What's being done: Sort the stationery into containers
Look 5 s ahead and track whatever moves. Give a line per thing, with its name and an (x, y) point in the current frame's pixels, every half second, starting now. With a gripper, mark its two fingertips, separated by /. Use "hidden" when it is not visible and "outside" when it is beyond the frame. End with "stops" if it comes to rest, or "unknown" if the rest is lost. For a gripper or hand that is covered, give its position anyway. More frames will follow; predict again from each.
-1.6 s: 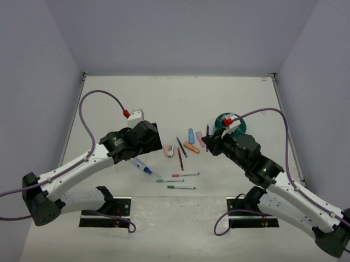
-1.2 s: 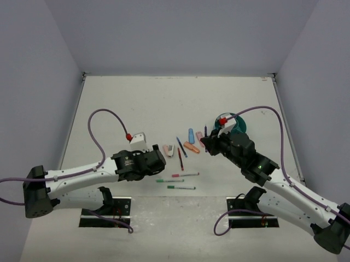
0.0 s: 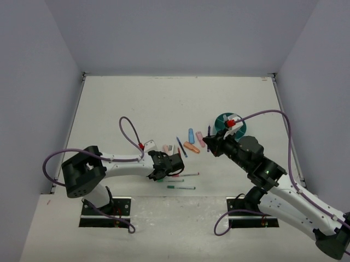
robot's left gripper: (157, 173)/(164, 169) (165, 168)/(166, 167) (162, 166)/(164, 165) (165, 163)/(166, 163) (169, 167)/(170, 168) (167, 164)/(173, 169) (160, 158)/(178, 162) (164, 171)/(178, 160) (162, 170)/(172, 162) (165, 171)/(171, 167) (167, 162)/(174, 163)

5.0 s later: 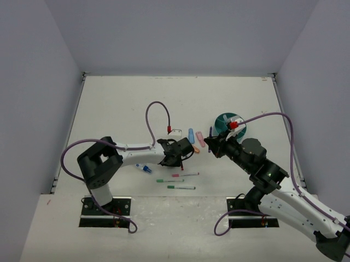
purple pen: (210, 139) (210, 139) (209, 139) (209, 140) (209, 140) (209, 140) (207, 142) (193, 151) (172, 157) stops
robot's left gripper: (167, 162)/(174, 163) (165, 163)/(172, 166) (153, 159)/(169, 167) (153, 164)/(171, 157) (159, 171)/(166, 164) (159, 169)/(163, 165) (161, 166)/(162, 165) (156, 135)/(157, 134) (163, 130)/(164, 131) (167, 132)/(167, 133) (170, 132)/(171, 133)
robot's right gripper: (206, 138)/(206, 138) (205, 138)/(206, 138) (205, 139)/(205, 138) (204, 139)/(205, 139) (204, 139)/(205, 139) (204, 139)/(205, 139) (204, 139)/(205, 139) (188, 152)/(188, 152) (166, 158)/(166, 157) stops

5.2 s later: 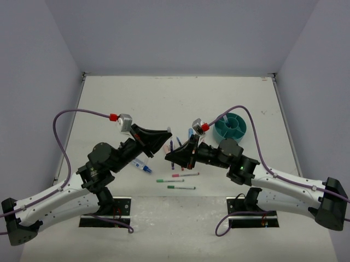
purple pen: (172, 154) (171, 154) (172, 154) (173, 151) (173, 150) (175, 148) (175, 147) (177, 145) (178, 145) (179, 148) (180, 150)
clear pen cap: (170, 132) (170, 132) (170, 131) (170, 131) (171, 131) (171, 132) (170, 131) (173, 128) (175, 129) (177, 134) (180, 137)
robot's left gripper: (170, 132)/(170, 132) (170, 132)/(171, 132) (170, 131)/(170, 132) (170, 131)/(171, 132) (171, 131)/(172, 132) (172, 133)/(172, 133) (171, 133)/(172, 134) (175, 134)/(178, 138) (178, 139)/(178, 139) (179, 145)/(179, 145) (176, 131)/(184, 148)
robot's right gripper: (166, 156)/(166, 155) (165, 156)/(165, 156) (166, 156)/(166, 155) (167, 154)/(167, 154) (167, 152)/(167, 151) (169, 149)/(170, 148) (170, 149)/(170, 148) (170, 146)/(171, 145) (171, 146)/(171, 145) (168, 154)/(168, 153) (171, 156)/(171, 155)

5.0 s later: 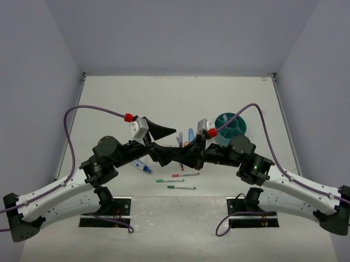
purple pen: (180, 150) (180, 151) (180, 150) (180, 150) (180, 150) (181, 147) (180, 142) (176, 145) (177, 143) (182, 146) (191, 137)
clear pen cap: (180, 137) (179, 137) (178, 138) (178, 138) (178, 138) (176, 134) (174, 129) (173, 135) hidden hidden (190, 124)
robot's left gripper: (176, 131)/(184, 148) (174, 129)/(181, 146) (176, 124)/(183, 137) (183, 132)/(183, 133) (183, 131)/(184, 132) (180, 125)/(181, 126) (176, 120)/(177, 120) (176, 125)/(177, 126) (179, 129)/(180, 130) (181, 130)/(182, 130) (158, 118)/(179, 124)
robot's right gripper: (171, 156)/(171, 155) (171, 156)/(171, 155) (171, 157)/(171, 156) (170, 157)/(171, 156) (173, 155)/(173, 154) (173, 149)/(174, 148) (174, 145)/(174, 144) (167, 150)/(168, 150) (168, 149)/(170, 144) (169, 147)/(169, 146) (193, 120)/(194, 120)

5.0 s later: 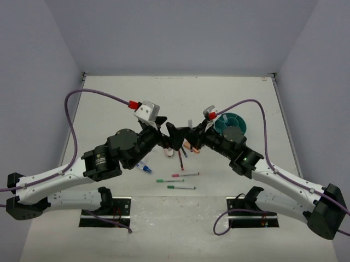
purple pen: (191, 137) hidden (230, 121) (230, 122) (232, 122) hidden (234, 122) stops
red pen: (180, 159) (180, 159) (180, 159) (180, 159) (180, 159) (180, 159) (180, 159) (180, 159) (180, 159) (184, 153) (191, 144)
clear pen cap: (190, 124) hidden hidden hidden hidden hidden (237, 117) stops
robot's left gripper: (167, 117)/(188, 126) (143, 131)/(164, 137) (136, 140)/(156, 145) (126, 142)/(146, 147) (124, 143)/(143, 147) (116, 139)/(137, 134) (113, 133)/(133, 128) (117, 138)/(137, 136) (120, 138)/(139, 137) (123, 138)/(142, 138) (136, 139)/(153, 145)
robot's right gripper: (182, 132)/(182, 131) (236, 99)/(237, 100) (238, 101)/(239, 101) (236, 106)/(239, 107) (234, 106)/(241, 109) (220, 102)/(234, 104) (182, 149)/(188, 147) (178, 152)/(182, 151) (179, 158)/(182, 157) (181, 158)/(181, 158) (190, 143)/(191, 143)

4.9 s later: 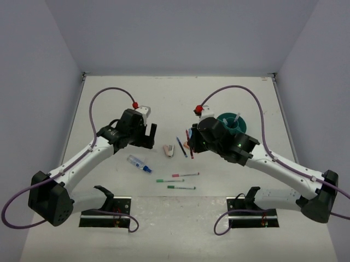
red pen: (190, 144) (198, 145) (203, 145) (203, 146) (203, 146) (204, 146) (204, 145) (203, 146) (195, 151) (176, 159) (170, 155)
clear pen cap: (153, 150) hidden hidden (153, 150) (153, 150) (153, 150) (153, 150) (153, 150) (153, 150) hidden (167, 130)
robot's left gripper: (135, 138)/(153, 143) (144, 135)/(156, 148) (148, 138)/(158, 148) (134, 143)/(151, 134) (142, 147)/(150, 132) (153, 148)/(156, 142) (152, 152)/(155, 146) (151, 153)/(154, 149) (151, 148)/(152, 147) (160, 126)/(161, 126) (167, 132)/(168, 133)
robot's right gripper: (189, 143)/(189, 142) (200, 145)/(200, 145) (202, 144)/(203, 143) (202, 144)/(202, 144) (202, 145)/(202, 145) (203, 144)/(203, 144) (203, 144)/(203, 144) (203, 144)/(203, 144) (201, 146)/(201, 146) (172, 163)/(172, 163) (170, 152)/(171, 152)

